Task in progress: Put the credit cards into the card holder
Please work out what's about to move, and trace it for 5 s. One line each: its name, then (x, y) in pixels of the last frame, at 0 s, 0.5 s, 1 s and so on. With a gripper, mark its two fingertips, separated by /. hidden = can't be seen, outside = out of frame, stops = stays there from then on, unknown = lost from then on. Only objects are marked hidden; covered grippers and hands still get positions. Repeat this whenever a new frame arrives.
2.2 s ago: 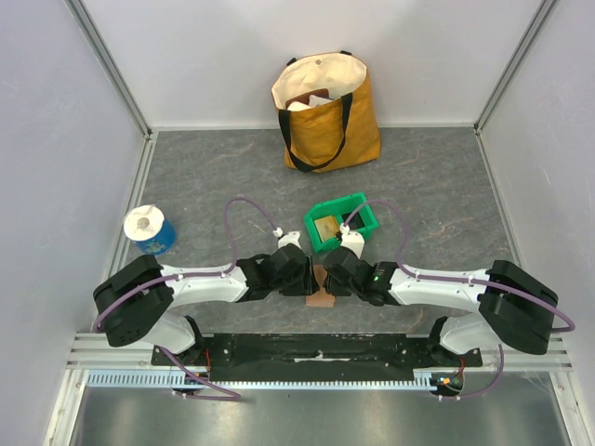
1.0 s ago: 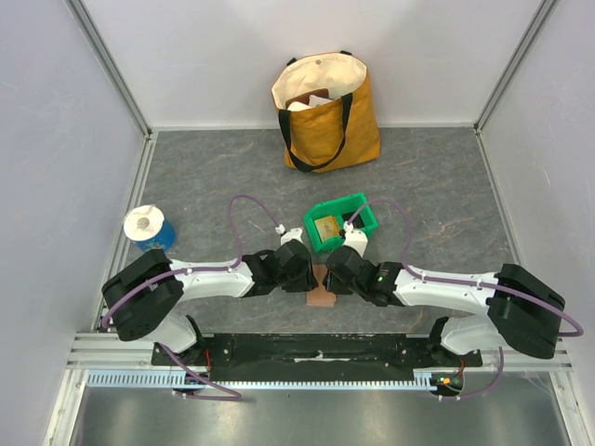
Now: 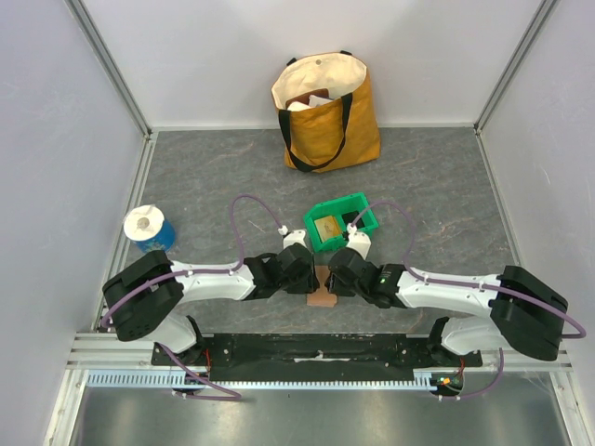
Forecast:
robot's left gripper: (309, 285)/(319, 285) (310, 287)/(321, 288) (311, 288)/(321, 289) (311, 288)/(321, 288) (309, 288)/(319, 288) (305, 289)/(315, 289) (306, 289)/(317, 289) (302, 290)/(317, 291) (277, 274)/(303, 272) (234, 258)/(257, 246) (223, 250)/(247, 239)
robot's right gripper: (327, 283)/(333, 283) (327, 283)/(332, 284) (328, 284)/(329, 284) (327, 284)/(328, 284) (326, 285)/(326, 285) (322, 283)/(322, 283) (319, 280)/(325, 280) (342, 279)/(356, 280) (346, 265)/(375, 272) (417, 233)/(443, 252) (432, 220)/(462, 234)

